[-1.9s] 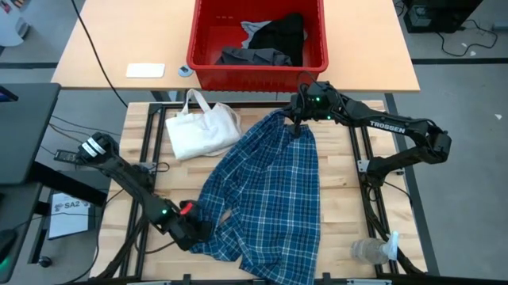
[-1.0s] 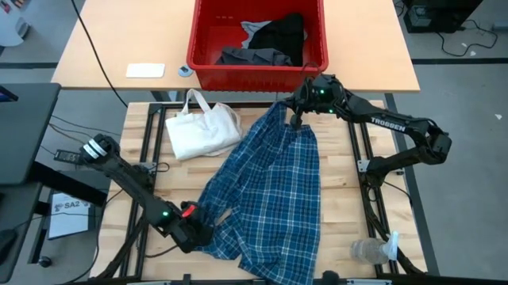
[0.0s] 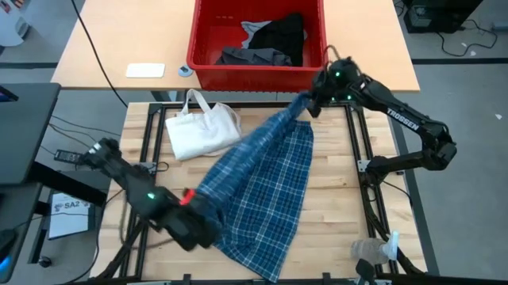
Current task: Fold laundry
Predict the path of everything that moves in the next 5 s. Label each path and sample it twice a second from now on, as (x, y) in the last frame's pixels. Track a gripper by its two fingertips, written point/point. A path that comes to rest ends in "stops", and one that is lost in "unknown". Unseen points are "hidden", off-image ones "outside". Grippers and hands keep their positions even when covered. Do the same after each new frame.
blue plaid pants: (264, 190) (270, 195) (274, 198) (277, 199) stops
robot's left gripper: (206, 229)/(206, 229) (251, 256)/(251, 256) (262, 268)/(264, 270) (262, 278)/(271, 282) (265, 264)/(276, 268) (263, 230)/(274, 233) (240, 234)/(252, 236) (248, 205)/(259, 210) (255, 194)/(265, 200) (241, 201)/(252, 207) (237, 191)/(248, 198)
robot's right gripper: (305, 95)/(305, 95) (313, 118)/(313, 118) (316, 127)/(318, 123) (323, 131)/(330, 123) (293, 134)/(295, 126) (281, 119)/(285, 111) (286, 136)/(290, 128) (298, 138)/(305, 133) (305, 132)/(312, 127) (305, 143)/(310, 138) (310, 142)/(311, 141)

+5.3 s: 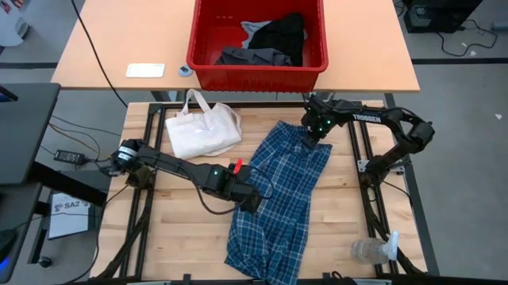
robot's left gripper: (237, 188)/(248, 195) (236, 187)/(247, 194) (236, 187)/(246, 194) (233, 182)/(243, 189) (231, 176)/(242, 183) (229, 171)/(240, 178) (229, 171)/(240, 177) (229, 170)/(240, 176) (229, 166)/(241, 172) (229, 161)/(241, 167) (230, 162)/(241, 167)
robot's right gripper: (307, 142)/(309, 140) (299, 136)/(302, 132) (299, 138)/(300, 138) (292, 131)/(292, 130) (288, 133)/(292, 129) (291, 129)/(295, 124) (290, 133)/(294, 129) (289, 135)/(293, 131) (291, 133)/(295, 129) (291, 139)/(294, 135) (287, 139)/(287, 139)

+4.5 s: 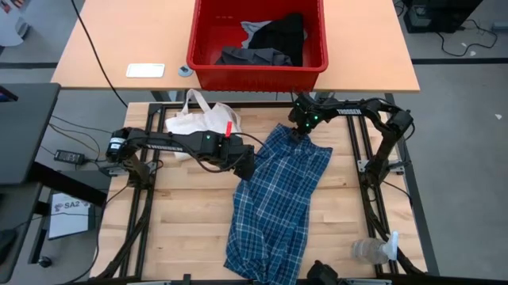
blue plaid pants: (276, 203) (275, 204) (273, 205) (273, 204) (273, 203) (274, 197) (275, 191) (275, 191) (276, 192) (258, 197) (253, 193)
robot's left gripper: (229, 161)/(241, 167) (230, 162)/(241, 167) (230, 158)/(241, 163) (230, 164)/(241, 170) (251, 157)/(262, 162) (261, 164)/(270, 169) (250, 173)/(258, 179) (250, 179)/(258, 185) (244, 208)/(250, 211) (214, 207)/(217, 209) (242, 184)/(244, 185)
robot's right gripper: (291, 139)/(294, 135) (287, 139)/(287, 139) (273, 111)/(273, 111) (282, 127)/(285, 124) (308, 140)/(312, 136) (304, 151)/(308, 147) (293, 129)/(297, 126) (302, 120)/(306, 116) (310, 133)/(314, 130) (306, 148)/(310, 145) (291, 134)/(294, 130)

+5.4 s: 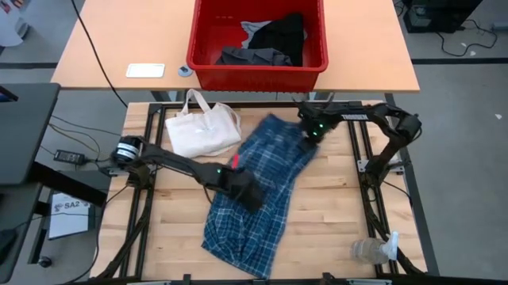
blue plaid pants: (256, 195) (261, 196) (266, 197) (271, 199) (267, 199) (264, 199) (264, 199) (263, 195) stops
robot's left gripper: (247, 199)/(249, 201) (233, 195)/(234, 196) (234, 187)/(242, 191) (229, 212)/(237, 217) (224, 195)/(231, 201) (214, 193)/(222, 199) (213, 198)/(221, 202) (208, 200)/(217, 204) (209, 200)/(217, 203) (210, 203)/(214, 211) (207, 192)/(202, 201)
robot's right gripper: (309, 150)/(312, 148) (315, 148)/(317, 145) (307, 148)/(311, 144) (318, 169)/(322, 165) (313, 163)/(317, 159) (314, 145)/(321, 141) (312, 148)/(317, 144) (311, 132)/(311, 132) (303, 122)/(304, 122) (297, 133)/(303, 126) (274, 173)/(278, 164)

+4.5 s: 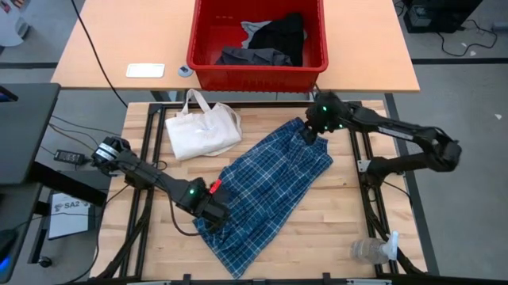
blue plaid pants: (263, 193) (263, 193) (263, 193) (265, 192) (267, 191) (272, 190) (286, 189) (294, 192) (291, 198) stops
robot's left gripper: (210, 203)/(214, 211) (207, 192)/(202, 201) (199, 211)/(192, 216) (205, 224)/(196, 229) (208, 228)/(199, 233) (219, 237)/(217, 239) (248, 244)/(248, 245) (269, 242)/(266, 249) (248, 247)/(244, 255) (251, 247)/(243, 256) (249, 250)/(249, 251)
robot's right gripper: (297, 133)/(303, 126) (274, 173)/(278, 164) (248, 227)/(251, 215) (236, 258)/(238, 244) (234, 270)/(234, 253) (251, 258)/(253, 248) (275, 271)/(280, 261) (297, 277)/(302, 267) outside/(303, 274) outside/(295, 274) (290, 283)/(290, 282)

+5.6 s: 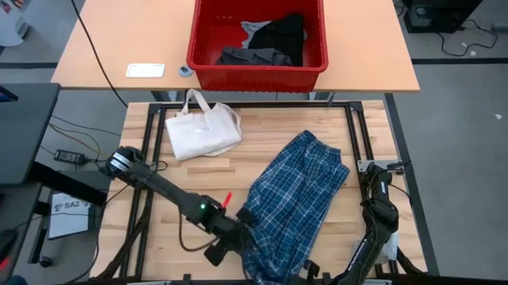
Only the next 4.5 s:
blue plaid pants: (293, 205) (299, 190) (300, 180) stops
robot's left gripper: (243, 245)/(243, 245) (253, 209)/(253, 209) (256, 184)/(256, 184) (266, 168)/(266, 169) (276, 159)/(275, 163) (278, 144)/(275, 157) (278, 154)/(275, 166) (281, 158)/(280, 165) (277, 151)/(277, 158) (261, 159)/(256, 167)
robot's right gripper: outside (294, 257)/(294, 257) (294, 226)/(294, 226) (313, 208)/(313, 208) (315, 203)/(315, 203) (312, 203)/(323, 203) (295, 182)/(303, 182) (299, 187)/(299, 187) (294, 193)/(297, 192) (277, 201)/(281, 195)

